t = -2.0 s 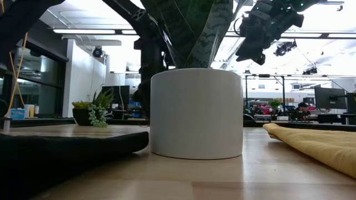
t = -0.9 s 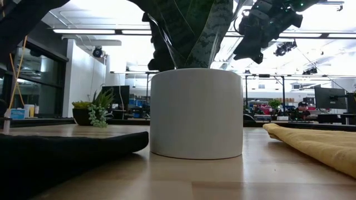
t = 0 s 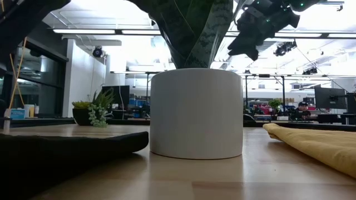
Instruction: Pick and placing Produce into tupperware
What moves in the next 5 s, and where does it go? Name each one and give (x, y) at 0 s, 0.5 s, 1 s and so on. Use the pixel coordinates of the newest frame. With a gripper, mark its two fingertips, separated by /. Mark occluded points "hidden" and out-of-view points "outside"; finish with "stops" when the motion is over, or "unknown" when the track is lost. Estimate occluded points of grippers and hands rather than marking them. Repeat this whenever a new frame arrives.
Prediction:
robot's left gripper: (205, 61)/(207, 59) (216, 43)/(217, 41) (217, 35)/(218, 33) (218, 33)/(219, 31) (218, 33)/(219, 31) (218, 34)/(218, 32) (218, 34)/(218, 31) (218, 33)/(221, 22) (207, 14)/outside outside outside
robot's right gripper: (229, 50)/(229, 54) (222, 43)/(223, 47) (219, 41)/(220, 44) (218, 38)/(220, 42) (218, 38)/(220, 42) (218, 39)/(219, 41) (219, 40)/(219, 40) (219, 40)/(219, 40) (218, 48)/(218, 48) (212, 72)/(212, 72) (209, 79)/(209, 79)

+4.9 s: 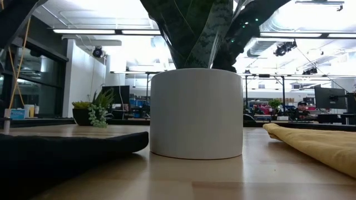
robot's left gripper: outside outside outside (139, 27)/(139, 27) (141, 48)/(141, 48) (142, 48)/(142, 48) (136, 50)/(136, 50) (129, 52)/(129, 52) (125, 48)/(125, 48) (120, 40)/(120, 40) (121, 39)/(121, 39)
robot's right gripper: (209, 78)/(209, 78) (206, 80)/(206, 80) (207, 84)/(207, 84) (213, 90)/(213, 90) (215, 93)/(215, 93) (213, 93)/(215, 94) (205, 90)/(207, 92) (187, 82)/(187, 84) (179, 81)/(178, 81) (176, 94)/(174, 93) (175, 97)/(173, 96)

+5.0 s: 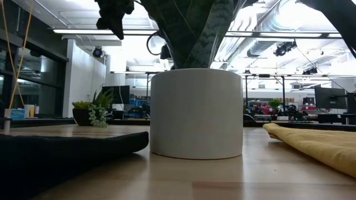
robot's left gripper: (121, 39)/(121, 39) (121, 39)/(121, 39) (116, 38)/(116, 38) (114, 36)/(114, 36) stops
robot's right gripper: (175, 97)/(173, 96) (160, 91)/(159, 91) (170, 96)/(169, 96) (168, 106)/(167, 105) (171, 107)/(170, 107) (170, 107)/(167, 106) (170, 115)/(168, 113) (178, 117)/(175, 117) (175, 118)/(173, 117) (174, 122)/(172, 121) (176, 122)/(174, 121)

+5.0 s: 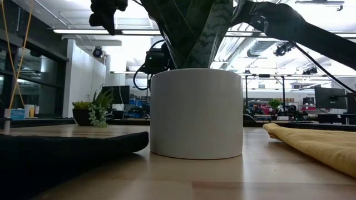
robot's left gripper: (112, 35)/(112, 35) (112, 35)/(112, 35) (112, 35)/(112, 35) (112, 35)/(112, 35) (112, 35)/(112, 35) (112, 35)/(112, 35) (112, 35)/(112, 35) (112, 35)/(112, 35) (112, 35)/(112, 35) (110, 32)/(110, 32) (115, 15)/(115, 15)
robot's right gripper: (176, 122)/(174, 121) (178, 124)/(175, 122) (177, 124)/(173, 122) (178, 124)/(175, 123) (178, 124)/(175, 123) (179, 124)/(176, 123) (178, 124)/(176, 123) (178, 124)/(176, 124) (175, 124)/(174, 124) (169, 117)/(167, 117) (167, 108)/(166, 108)

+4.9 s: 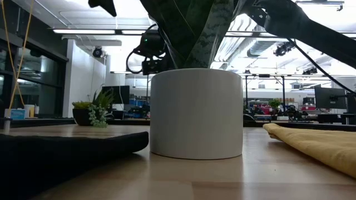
robot's left gripper: (114, 17)/(114, 17) (108, 16)/(108, 16) (108, 16)/(108, 16) (108, 16)/(108, 16) (112, 15)/(112, 15) (117, 13)/(117, 13) (116, 13)/(116, 13) (117, 13)/(117, 13) stops
robot's right gripper: (167, 108)/(166, 108) (168, 99)/(167, 99) (179, 81)/(179, 81) (190, 79)/(191, 81) (199, 61)/(200, 63) (203, 48)/(203, 51) (203, 68)/(203, 70) (209, 80)/(211, 82) (212, 94)/(214, 95) (212, 99)/(214, 100) (211, 99)/(215, 101)

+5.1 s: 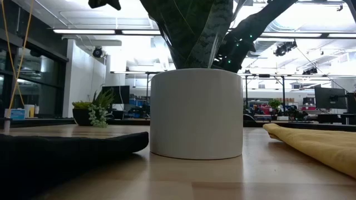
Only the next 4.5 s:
robot's left gripper: (119, 10)/(119, 10) outside outside outside (95, 4)/(95, 4) (102, 20)/(102, 20) (100, 19)/(100, 19) (99, 52)/(99, 52) (91, 66)/(91, 66) (92, 68)/(92, 68)
robot's right gripper: (211, 99)/(215, 101) (209, 51)/(211, 56) outside outside outside outside outside outside outside outside

